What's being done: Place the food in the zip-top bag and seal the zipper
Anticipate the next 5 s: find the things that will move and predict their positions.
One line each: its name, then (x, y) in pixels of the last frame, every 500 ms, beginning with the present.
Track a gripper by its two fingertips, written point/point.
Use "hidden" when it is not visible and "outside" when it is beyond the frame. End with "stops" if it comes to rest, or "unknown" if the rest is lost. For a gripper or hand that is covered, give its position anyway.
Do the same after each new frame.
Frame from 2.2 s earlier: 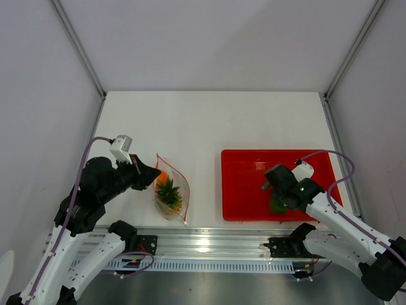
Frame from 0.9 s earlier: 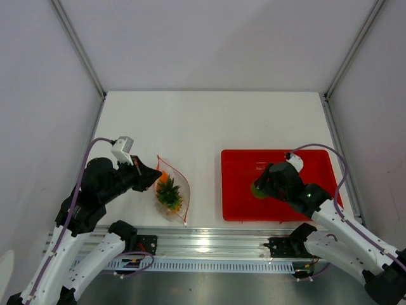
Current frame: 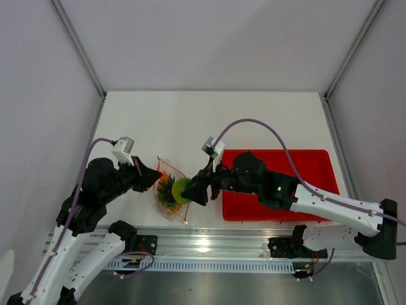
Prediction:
clear zip-top bag with orange zipper: (172, 192) (171, 192) (170, 192) (169, 193) (167, 193) (166, 194) (167, 194) (167, 194) (175, 196) (184, 199) (184, 198)
green-yellow mango: (183, 191) (170, 183) (169, 176) (165, 175) (163, 181) (160, 183) (162, 181) (161, 178) (166, 179) (170, 187) (169, 185)
toy pineapple: (170, 196) (170, 198) (168, 201) (168, 203) (167, 207) (166, 208) (168, 209) (168, 208) (177, 209) (188, 211) (190, 211)
orange: (163, 179) (161, 180) (152, 191) (149, 193) (147, 196) (148, 195) (151, 194) (147, 196) (161, 195) (180, 191) (178, 194)
robot's right gripper: (182, 193)/(191, 181) (167, 185)/(178, 175) (165, 177)/(179, 170) (157, 180)/(170, 171) (148, 188)/(160, 177) (145, 192)/(162, 175) (153, 192)/(170, 176) (167, 184)/(169, 183) (177, 187)/(177, 187) (187, 190)/(187, 190) (187, 186)/(187, 186)

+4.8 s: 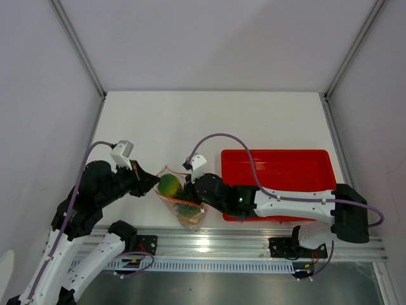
clear zip-top bag with orange zipper: (183, 198) (184, 199) (184, 199) (185, 200) (199, 210) (184, 200) stops
green-yellow mango: (169, 185) (170, 185) (169, 187) (171, 190) (186, 204) hidden (173, 187) (173, 187) (175, 186) stops
toy pineapple: (188, 210) (191, 211) (191, 211) (193, 213) (207, 229) (185, 213) (183, 207) stops
orange: (178, 193) (177, 195) (175, 199) (178, 201) (195, 215) (168, 201) stops
robot's left gripper: (159, 178)/(159, 178) (159, 177)/(159, 177) (158, 179)/(158, 179) (157, 179)/(157, 179) (164, 178)/(164, 178) (166, 176)/(166, 176) (165, 175)/(165, 175) (166, 176)/(166, 176) (167, 177)/(167, 177) stops
robot's right gripper: (185, 189)/(185, 189) (191, 183)/(191, 183) (192, 187)/(192, 187) (181, 193)/(192, 187) (174, 189)/(191, 177) (164, 192)/(180, 180) (180, 171)/(198, 161) (265, 141)/(286, 147) (300, 167)/(317, 184) (312, 176)/(325, 195) (315, 183)/(327, 203)

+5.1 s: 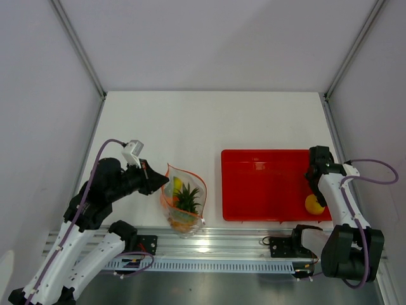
green-yellow mango: (177, 186) (177, 186) (177, 186) (177, 186) (177, 186) (177, 188) (177, 189) (174, 192) (174, 194) hidden (172, 196)
yellow pear: (315, 204) (311, 198) (303, 186) (268, 161) (198, 186) (188, 186) (184, 186) (178, 178) (175, 180) (173, 183) (174, 185)
toy pineapple: (185, 208) (185, 208) (185, 208) (184, 208) (184, 209) (184, 211) (183, 212) (185, 214) stops
orange: (171, 200) (171, 200) (171, 200) (171, 200) (171, 201) (170, 201) (170, 201) (168, 205) stops
robot's right gripper: (314, 183)/(325, 202) (304, 189)/(314, 207) (300, 182)/(308, 194) (255, 156)/(265, 159) (189, 201)/(197, 188) (180, 199)/(191, 186) (180, 196)/(191, 184) (173, 188)/(185, 177) (170, 190)/(182, 179) (164, 199)/(181, 183) (170, 195)/(187, 181)

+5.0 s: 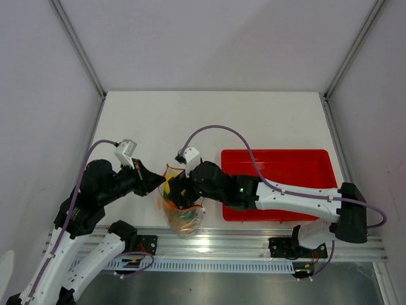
clear zip-top bag with orange zipper: (181, 202) (180, 202) (180, 203) (182, 203) (181, 201) (182, 201) (187, 194) (193, 188) stops
green-yellow mango: (173, 196) (169, 197) (167, 198) (172, 196) (175, 199) (177, 200) (180, 192) (182, 184) stops
yellow pear: (174, 185) (171, 186) (168, 187) (171, 184) (171, 183) (173, 183) (184, 177) (193, 172) stops
toy pineapple: (185, 217) (185, 217) (183, 218) (186, 216) (186, 215) (186, 216) (190, 210) (193, 203) stops
orange: (167, 204) (163, 207) (160, 210) (165, 207) (164, 208) (163, 209) (166, 203) (169, 197) stops
robot's right gripper: (169, 196)/(186, 181) (178, 190)/(184, 185) (174, 191)/(174, 190) (170, 190)/(180, 181) (166, 185)/(175, 176) (174, 183)/(174, 183) (182, 175)/(188, 170) (214, 172)/(232, 164) (225, 184)/(238, 182) (227, 179)/(233, 179) (225, 176)/(231, 176)

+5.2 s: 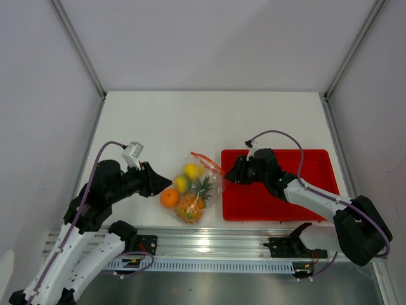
clear zip-top bag with orange zipper: (193, 188) (193, 188) (192, 188) (191, 187) (190, 186) (191, 183) (181, 186) (177, 189) (179, 194) (182, 199) (184, 205)
green-yellow mango: (181, 184) (181, 184) (181, 184) (181, 184) (180, 184) (180, 183) (171, 187) (167, 190) (170, 193) (171, 197) (171, 203)
yellow pear: (193, 172) (193, 172) (192, 171) (191, 171) (189, 170) (187, 167) (172, 169) (165, 171) (167, 174) (164, 183) (161, 192)
toy pineapple: (193, 203) (193, 203) (193, 202) (193, 202) (193, 200) (195, 196) (188, 200) (185, 204) (186, 209) (190, 210) (194, 212)
orange: (169, 198) (169, 198) (169, 198) (169, 198) (169, 199) (171, 197) (168, 201) (166, 205) (168, 207) (172, 210) (175, 215)
robot's left gripper: (166, 180)/(171, 181) (167, 180)/(171, 181) (167, 180)/(171, 181) (167, 180)/(171, 181) (167, 180)/(171, 181) (167, 180)/(171, 181) (155, 173)/(161, 176) (163, 178)/(168, 195) (185, 171)/(186, 192) (197, 170)/(195, 186) (191, 191)/(190, 198)
robot's right gripper: (225, 176)/(230, 176) (227, 178)/(232, 178) (225, 178)/(230, 178) (221, 176)/(224, 176) (221, 176)/(222, 176) (220, 167)/(220, 167) (196, 174)/(196, 174) (194, 181)/(194, 181) (194, 186)/(194, 186) (193, 186)/(193, 186) (196, 187)/(196, 187)

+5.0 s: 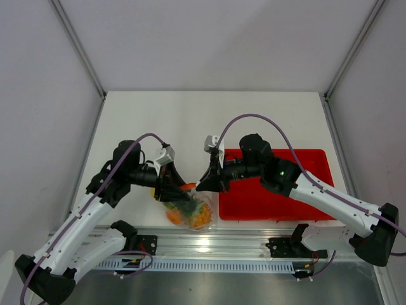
yellow pear: (161, 192) (158, 199) (155, 202) (155, 202) stops
robot's left gripper: (191, 191)/(190, 198) (186, 191)/(186, 191) (185, 191)/(185, 191) (183, 188)/(185, 194) (184, 181)/(185, 187) (186, 180)/(187, 186) (187, 183)/(187, 183) (187, 183)/(187, 183) (184, 190)/(184, 190) stops
robot's right gripper: (196, 187)/(196, 187) (197, 189)/(198, 183) (193, 189)/(194, 184) (190, 187)/(190, 187) (187, 191)/(187, 191) (186, 191)/(186, 191) (185, 190)/(185, 190) (186, 187)/(186, 187) (191, 180)/(191, 180) (189, 192)/(189, 187) (183, 195)/(183, 194)

